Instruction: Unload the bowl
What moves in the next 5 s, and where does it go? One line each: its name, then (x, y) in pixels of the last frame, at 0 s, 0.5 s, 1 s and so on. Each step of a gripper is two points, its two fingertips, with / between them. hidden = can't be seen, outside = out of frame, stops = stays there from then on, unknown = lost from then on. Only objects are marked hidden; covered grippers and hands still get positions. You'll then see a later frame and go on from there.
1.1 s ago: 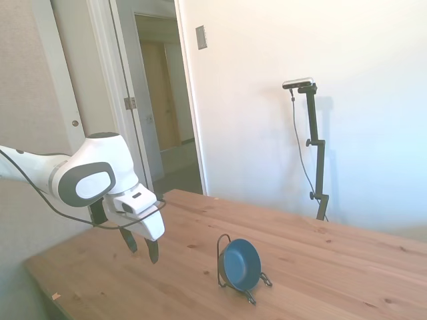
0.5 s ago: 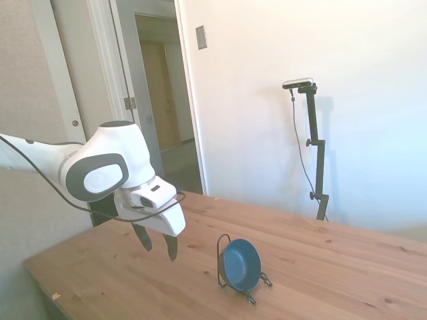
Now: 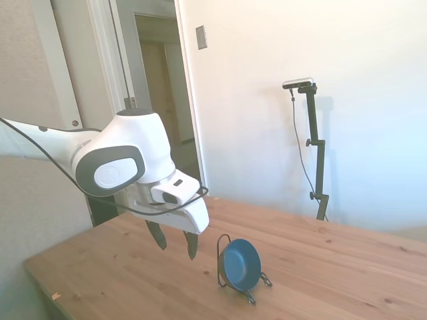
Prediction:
blue bowl: (240, 265) (240, 265) (240, 265) (240, 265) (240, 265) (240, 265) (240, 265) (240, 263) (243, 263) (222, 251) (185, 235)
gripper: (192, 256)/(166, 247) (220, 254)/(190, 245) (238, 256)/(206, 246) (236, 264)/(206, 255) (233, 265)/(203, 257) (229, 267)/(203, 260) (223, 266)/(212, 263) (219, 263)/(218, 263) (222, 261)/(222, 261) (204, 251)/(204, 251) (163, 234)/(163, 234)

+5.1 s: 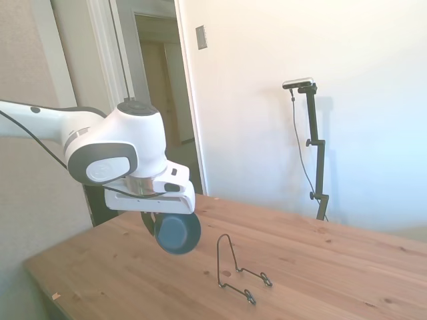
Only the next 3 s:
blue bowl: (177, 231) (169, 252) (170, 267) (170, 269) stops
gripper: (156, 233)/(156, 233) (149, 252)/(149, 252) (154, 269)/(154, 269) (154, 270)/(154, 270) (158, 269)/(151, 268) (167, 260)/(150, 258) (159, 250)/(138, 247)

